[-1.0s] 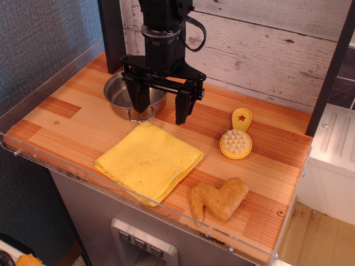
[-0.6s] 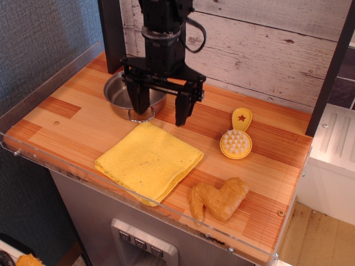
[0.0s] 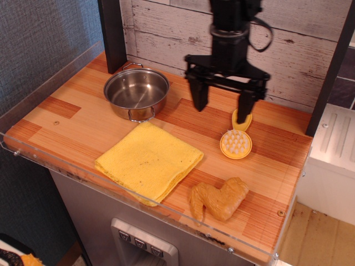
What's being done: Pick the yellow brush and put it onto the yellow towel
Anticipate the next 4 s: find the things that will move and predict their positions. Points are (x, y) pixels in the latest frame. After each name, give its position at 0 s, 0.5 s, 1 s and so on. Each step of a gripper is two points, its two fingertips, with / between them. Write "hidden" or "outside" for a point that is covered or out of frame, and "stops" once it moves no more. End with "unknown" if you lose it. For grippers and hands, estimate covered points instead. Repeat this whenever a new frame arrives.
yellow brush: (237, 136) (236, 134) (231, 128) (210, 132) (172, 139) (150, 149) (142, 160) (141, 162) (141, 162)
black robot gripper: (200, 110)/(241, 123) (210, 126)/(248, 141) (204, 139)/(239, 153) (182, 145)/(216, 158) (144, 155)/(177, 167) (121, 165)/(154, 180) (112, 168)/(147, 186) (110, 155)/(148, 173) (109, 138)/(148, 155)

